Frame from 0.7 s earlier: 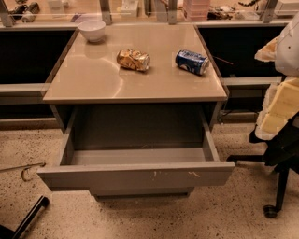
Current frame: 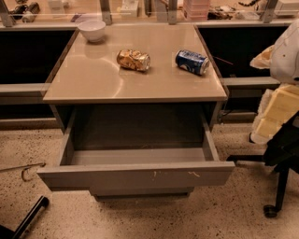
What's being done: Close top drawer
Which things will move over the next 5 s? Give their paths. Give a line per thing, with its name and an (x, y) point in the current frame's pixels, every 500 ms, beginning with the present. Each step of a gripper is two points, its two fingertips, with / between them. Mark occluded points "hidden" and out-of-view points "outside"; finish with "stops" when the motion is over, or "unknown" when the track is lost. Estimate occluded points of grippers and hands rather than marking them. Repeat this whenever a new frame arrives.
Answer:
robot gripper: (251, 64)/(257, 141) (229, 106)/(238, 166) (219, 125)/(230, 179) (213, 133)/(226, 188) (206, 145)/(221, 199) (199, 157)/(216, 211) (204, 151)/(222, 210) (213, 164)/(232, 230) (209, 177)/(230, 237) (199, 183)/(222, 235) (189, 172)/(209, 225)

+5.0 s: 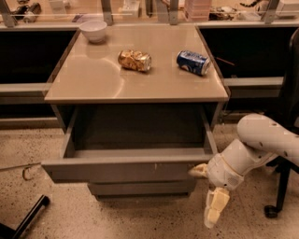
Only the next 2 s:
gray drawer: (138, 148) (138, 144) (137, 140) (137, 134) (136, 125)
robot gripper: (189, 172)/(209, 225) (186, 164)/(205, 216) (184, 156)/(203, 204) (182, 145)/(199, 190) (177, 126)/(190, 171)

